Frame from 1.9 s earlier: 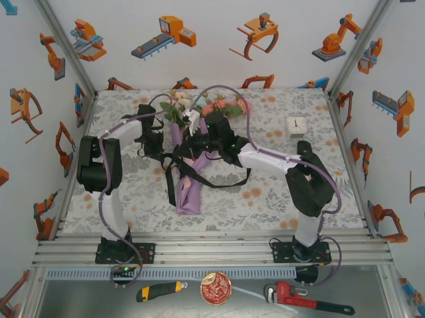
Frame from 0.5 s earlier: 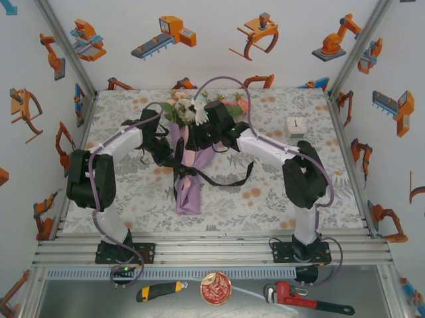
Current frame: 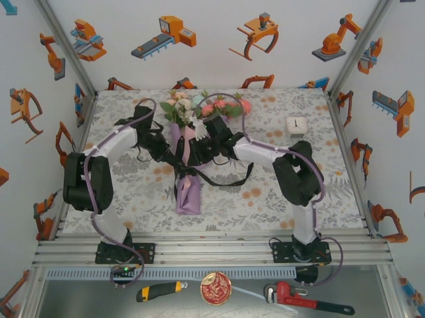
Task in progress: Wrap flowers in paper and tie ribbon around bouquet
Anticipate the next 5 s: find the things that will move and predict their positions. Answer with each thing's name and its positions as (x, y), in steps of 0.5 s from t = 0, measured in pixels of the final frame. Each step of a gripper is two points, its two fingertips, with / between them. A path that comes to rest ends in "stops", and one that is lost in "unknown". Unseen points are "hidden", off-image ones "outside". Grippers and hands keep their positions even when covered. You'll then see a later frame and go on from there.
black ribbon: (196, 173) (197, 177) (199, 182) stops
robot's left gripper: (173, 154)/(173, 154) (177, 157)/(177, 157) (174, 171)/(174, 171) (176, 162)/(176, 162) (176, 160)/(176, 160) (175, 163)/(175, 163) stops
robot's right gripper: (185, 155)/(189, 154) (179, 171)/(182, 169) (187, 152)/(191, 150) (182, 160)/(188, 157) (183, 166)/(188, 161) (184, 165)/(187, 162) (185, 162)/(185, 161) (182, 156)/(182, 156) (184, 158)/(188, 156) (182, 160)/(184, 159) (183, 156)/(183, 156)

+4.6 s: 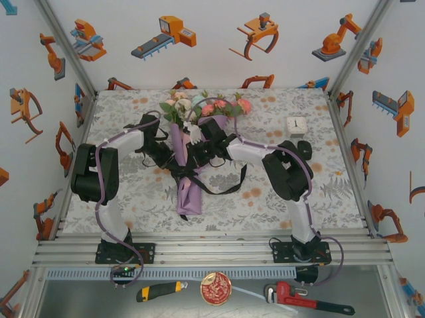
robot's left gripper: (176, 164)/(176, 164) (177, 164)/(177, 164) (180, 161)/(180, 161) (184, 160)/(184, 160) (186, 162)/(186, 162) (186, 162)/(186, 162) (186, 162)/(186, 162) (186, 161)/(186, 161) (184, 161)/(184, 160) (178, 156)/(183, 149) (188, 159)/(191, 155)
robot's right gripper: (183, 160)/(184, 159) (183, 153)/(183, 153) (182, 154)/(182, 154) (182, 157)/(185, 156) (199, 150)/(202, 149) (196, 160)/(199, 160) (189, 155)/(194, 153) (188, 158)/(193, 157) (189, 159)/(189, 159) stops

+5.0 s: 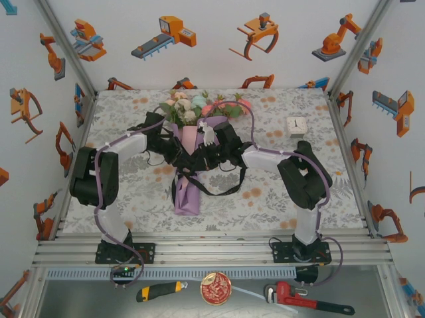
robot's left gripper: (187, 159)/(191, 155) (188, 159)/(188, 159) (186, 158)/(186, 158) (177, 155)/(178, 155) (178, 154)/(178, 154) (178, 154)/(178, 154) (178, 153)/(178, 153) (173, 154)/(176, 150) (172, 149)/(175, 144) (184, 157)/(193, 152) (191, 155)/(192, 154)
robot's right gripper: (192, 159)/(192, 159) (193, 159)/(193, 159) (195, 158)/(195, 158) (204, 163)/(204, 163) (198, 158)/(202, 156) (186, 156)/(192, 154) (185, 154)/(187, 153) (187, 153)/(187, 153) (195, 154)/(195, 154) (200, 157)/(200, 157) (208, 161)/(208, 161)

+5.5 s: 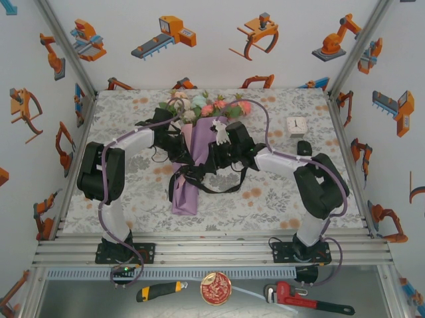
robot's left gripper: (193, 155)/(193, 155) (192, 155)/(192, 155) (191, 154)/(191, 154) (190, 154)/(191, 154) (188, 151)/(189, 151) (186, 141)/(191, 138) (185, 132)/(193, 127) (191, 128)/(198, 125) (197, 136)/(202, 133) (201, 138)/(201, 138) (193, 134)/(193, 134)
robot's right gripper: (203, 157)/(208, 155) (208, 169)/(212, 167) (200, 171)/(208, 169) (201, 169)/(206, 168) (203, 166)/(203, 166) (196, 164)/(196, 164) (194, 158)/(194, 158) (189, 153)/(189, 153) (190, 153)/(190, 153) (190, 154)/(190, 154) (196, 148)/(196, 148)

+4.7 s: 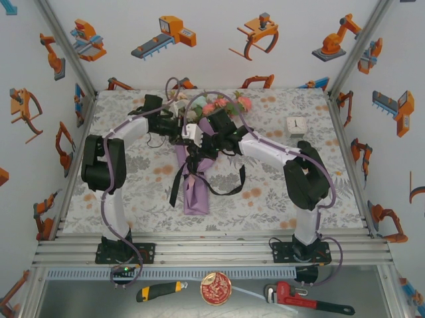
black ribbon: (199, 176) (204, 174) (208, 176) (208, 176) (208, 176) (208, 176) (208, 175) stops
robot's left gripper: (196, 135)/(196, 135) (192, 136)/(192, 136) (177, 135)/(180, 131) (195, 139)/(201, 137) (205, 151)/(209, 147) (209, 151)/(209, 150) (202, 149)/(202, 149) (200, 149)/(200, 149) (199, 151)/(202, 148) (203, 124)/(207, 121) (211, 139)/(219, 137)
robot's right gripper: (191, 153)/(191, 153) (199, 148)/(199, 148) (206, 153)/(206, 153) (206, 156)/(206, 156) (206, 156)/(206, 156) (206, 157)/(206, 157) (208, 159)/(209, 158) (214, 161)/(214, 161) (215, 150)/(215, 150) stops

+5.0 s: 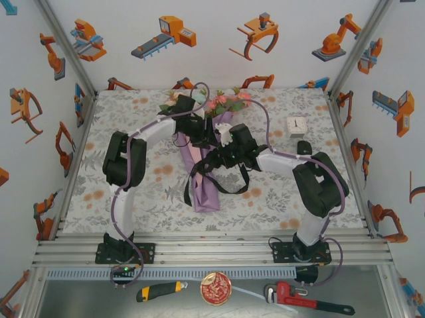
flower bouquet in purple paper: (205, 141) (203, 141) (202, 142) (203, 140) (205, 139) (206, 137) (203, 139) (203, 138) (211, 135) stops
black ribbon: (211, 174) (211, 173) (210, 172) (211, 171) (213, 169) (213, 169) (207, 174) (209, 172) (231, 166) (234, 167) (237, 167)
robot's left gripper: (211, 139)/(219, 137) (217, 145)/(219, 145) (209, 144)/(209, 144) (199, 138)/(199, 138) (196, 142)/(196, 142) (186, 145)/(186, 145) (172, 163)/(172, 163) (165, 160)/(168, 157) (125, 152)/(145, 145) (117, 162)/(139, 157) (121, 154)/(142, 151)
robot's right gripper: (217, 153)/(217, 153) (217, 153)/(217, 153) (220, 154)/(220, 154) (231, 163)/(231, 163) (247, 172)/(247, 172) (252, 165)/(252, 165) (256, 166)/(256, 166) (253, 161)/(256, 162) (286, 149)/(303, 153) (288, 148)/(307, 154) (290, 152)/(310, 156)

